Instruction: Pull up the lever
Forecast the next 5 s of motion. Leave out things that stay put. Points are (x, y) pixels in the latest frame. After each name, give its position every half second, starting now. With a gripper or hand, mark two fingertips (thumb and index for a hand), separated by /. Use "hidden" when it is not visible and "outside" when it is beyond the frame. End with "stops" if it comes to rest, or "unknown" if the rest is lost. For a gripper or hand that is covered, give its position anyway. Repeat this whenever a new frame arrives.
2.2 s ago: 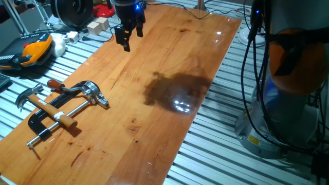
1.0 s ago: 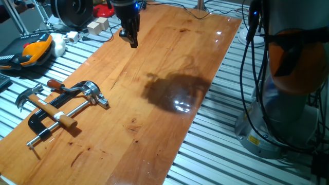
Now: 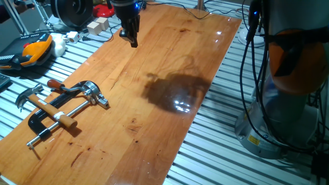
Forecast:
human hand: (28, 3)/(33, 6) (26, 3)/(31, 7) (25, 4)/(29, 9) (24, 4)/(28, 9) (25, 3)/(30, 7) (26, 2)/(31, 6) (23, 1)/(29, 4) (19, 0)/(24, 2) outside outside (20, 0)/(25, 2)

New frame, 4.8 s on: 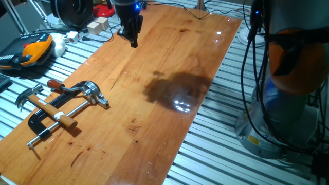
human hand: (20, 0)/(24, 2) (21, 0)/(25, 2) (27, 3)/(33, 7) (26, 3)/(32, 7) (22, 1)/(27, 4) (22, 1)/(27, 4) (27, 4)/(32, 8) (28, 5)/(34, 9) (29, 5)/(36, 9) (27, 4)/(33, 8) (25, 2)/(30, 6)

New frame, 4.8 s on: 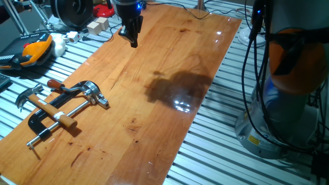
human hand: (26, 2)/(31, 6) (24, 3)/(29, 7) (23, 3)/(27, 8) (23, 5)/(27, 10) (24, 7)/(28, 13) (24, 8)/(28, 14) (24, 6)/(28, 11) (25, 2)/(29, 6) (27, 4)/(32, 8) (27, 4)/(32, 8) (23, 2)/(27, 6)

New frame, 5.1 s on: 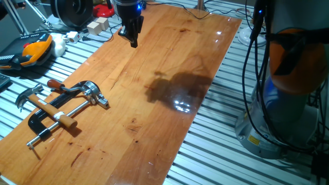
human hand: (22, 2)/(25, 5) (22, 2)/(25, 5) (25, 3)/(30, 7) (27, 3)/(34, 7) (28, 3)/(35, 6) (28, 3)/(34, 7) (27, 3)/(33, 7) (27, 3)/(32, 7) (25, 2)/(30, 6) (24, 2)/(28, 5) outside

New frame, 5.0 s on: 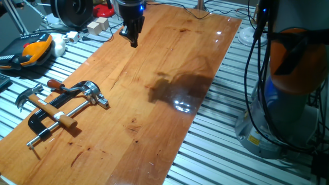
human hand: outside outside outside (25, 2)/(30, 6) (20, 0)/(24, 3) stops
gripper: (134, 46)/(134, 46) (138, 47)/(138, 47) (151, 54)/(151, 54) (148, 51)/(148, 51) (136, 46)/(136, 46) (129, 42)/(129, 42) stops

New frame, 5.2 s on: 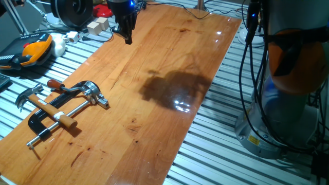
human hand: (20, 1)/(24, 3) (20, 1)/(24, 3) (22, 1)/(26, 4) (27, 3)/(32, 6) (31, 4)/(39, 7) (29, 4)/(35, 8) (24, 4)/(28, 9) (22, 4)/(25, 9) (20, 4)/(23, 9) (23, 4)/(27, 9) (26, 4)/(31, 9)
gripper: (129, 43)/(129, 43) (129, 43)/(129, 43) (129, 43)/(129, 43) (128, 43)/(128, 43) (129, 43)/(129, 43) (123, 43)/(123, 43) (107, 44)/(107, 44) (94, 42)/(94, 42) (89, 41)/(89, 41) stops

